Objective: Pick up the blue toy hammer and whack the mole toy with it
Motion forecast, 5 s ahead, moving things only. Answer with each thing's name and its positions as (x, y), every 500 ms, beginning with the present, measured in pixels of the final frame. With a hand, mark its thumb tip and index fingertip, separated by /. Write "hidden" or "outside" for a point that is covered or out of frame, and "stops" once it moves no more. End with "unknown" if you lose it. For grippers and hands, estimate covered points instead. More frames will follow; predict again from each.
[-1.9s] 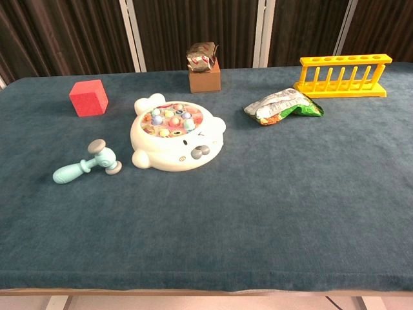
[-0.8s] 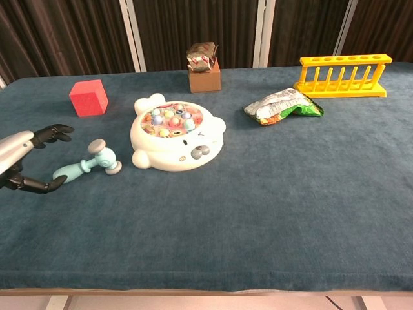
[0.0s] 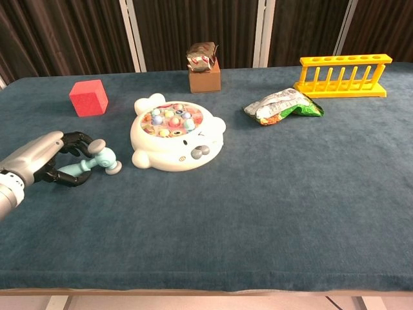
blue toy hammer: (89, 164) (89, 163) (89, 164) (89, 165) (90, 165) (88, 161) (80, 138) (82, 114) (110, 97) (137, 99) (142, 108)
left robot hand: (91, 171)/(95, 144) (92, 170)/(93, 148) (92, 168)/(94, 151) (92, 169)/(95, 153) (93, 169)/(95, 153) (90, 163)/(92, 148) (81, 141)/(82, 126) (82, 117)/(83, 101) (110, 100)/(112, 85) (139, 101)/(141, 91) (146, 111)/(146, 101)

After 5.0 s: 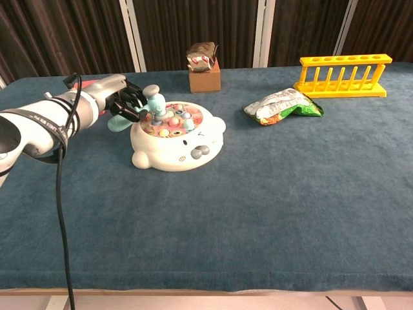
blue toy hammer: (142, 108) (149, 102) (155, 110) (155, 102) (99, 121) (85, 156) (88, 163) (91, 164) stops
left robot hand: (146, 111)/(146, 101) (154, 104)/(155, 94) (159, 112)/(159, 102) (160, 104)/(160, 93) (103, 123)/(105, 108) (90, 159)/(94, 143) (94, 165)/(97, 149) (95, 166)/(100, 149) (97, 169)/(106, 143) (95, 167)/(106, 130) (83, 155)/(96, 110)

